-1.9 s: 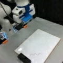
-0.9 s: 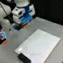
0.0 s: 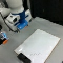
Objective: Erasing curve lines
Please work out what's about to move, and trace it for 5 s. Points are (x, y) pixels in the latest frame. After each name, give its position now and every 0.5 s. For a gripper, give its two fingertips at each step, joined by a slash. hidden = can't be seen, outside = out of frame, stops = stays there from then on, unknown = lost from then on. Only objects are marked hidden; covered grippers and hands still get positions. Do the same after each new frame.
gripper: (19, 32)/(26, 26) (17, 38)/(25, 32) (14, 45)/(22, 39) (14, 50)/(22, 43) (16, 54)/(23, 47) (16, 55)/(24, 48) (17, 57)/(24, 49) (19, 58)/(26, 50) (20, 60)/(27, 52) (20, 62)/(27, 54) (20, 62)/(27, 55)

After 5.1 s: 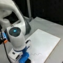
black whiteboard eraser: (24, 59) (24, 59) (24, 59) (24, 59) (24, 59) (24, 59) (24, 59) (25, 58) (25, 58) (22, 55) (22, 54)
gripper: (20, 62)/(27, 55) outside/(27, 56) (20, 62)/(26, 55) (20, 62)/(26, 55) (20, 62)/(27, 55) (21, 62)/(27, 55) (21, 62)/(27, 55) (23, 62)/(27, 58) (23, 61)/(27, 57) (19, 57)/(23, 53) (19, 56)/(23, 52)

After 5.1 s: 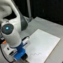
black whiteboard eraser: (22, 54) (24, 53) (24, 52) (26, 53) (28, 55) (28, 55) (29, 54) (30, 54) (30, 54) (32, 53) (33, 53)
gripper: (19, 56)/(24, 52) (21, 53)/(26, 50) (22, 52)/(27, 50) (24, 53)/(29, 51) (26, 55)/(31, 53) (26, 55)/(31, 52) (27, 54)/(32, 52) (28, 54)/(32, 52) (28, 54)/(33, 52) (30, 54)/(35, 51) (31, 54)/(35, 51)

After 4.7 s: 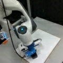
black whiteboard eraser: (32, 53) (33, 53) (34, 53) (36, 54) (37, 53) (39, 54) (39, 53) (41, 53) (43, 51) (45, 49) (42, 44)
gripper: (30, 54)/(35, 51) (31, 54)/(36, 51) (32, 54)/(37, 52) (34, 55)/(38, 52) (35, 54)/(40, 52) (37, 54)/(41, 52) (37, 54)/(42, 52) (39, 53)/(43, 51) (41, 51)/(46, 49) (43, 50)/(48, 48) (41, 44)/(46, 43)

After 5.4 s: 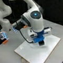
black whiteboard eraser: (40, 40) (33, 43) (28, 47) (25, 52) (24, 54) (24, 56) (24, 57) (24, 58) (23, 58) stops
gripper: (38, 40)/(43, 39) (31, 43)/(37, 42) (25, 48)/(30, 45) (21, 53)/(26, 49) (20, 56)/(25, 52) (22, 59)/(25, 55) (22, 60)/(25, 55) (21, 60)/(25, 56) (21, 61)/(25, 56) (21, 61)/(25, 57) (21, 61)/(25, 57)

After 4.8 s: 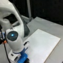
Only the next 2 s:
gripper: (21, 61)/(25, 57) (20, 62)/(26, 55) (19, 61)/(26, 54) (19, 56)/(26, 49) (24, 49)/(31, 43)

